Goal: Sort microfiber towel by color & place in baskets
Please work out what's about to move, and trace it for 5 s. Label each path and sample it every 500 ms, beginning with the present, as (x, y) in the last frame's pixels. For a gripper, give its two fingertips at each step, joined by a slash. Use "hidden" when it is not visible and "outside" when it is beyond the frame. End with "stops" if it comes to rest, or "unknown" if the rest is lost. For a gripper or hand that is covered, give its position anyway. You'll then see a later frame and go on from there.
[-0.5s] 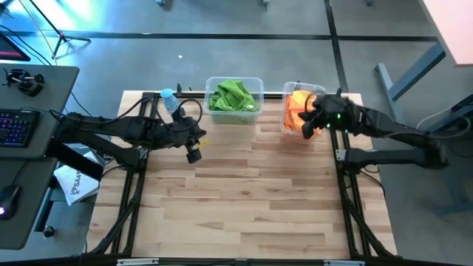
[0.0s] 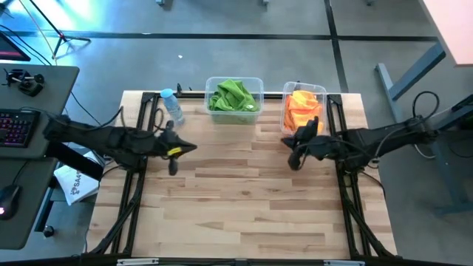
robot's left gripper: (198, 147)/(198, 147) (185, 150)/(185, 150) stops
robot's right gripper: (281, 138)/(281, 138) (275, 151)/(275, 151) (273, 150)/(273, 150) (273, 150)/(273, 150) (275, 152)/(275, 152) (279, 163)/(279, 163) (287, 159)/(287, 159) (292, 160)/(292, 160) (299, 151)/(299, 151) stops

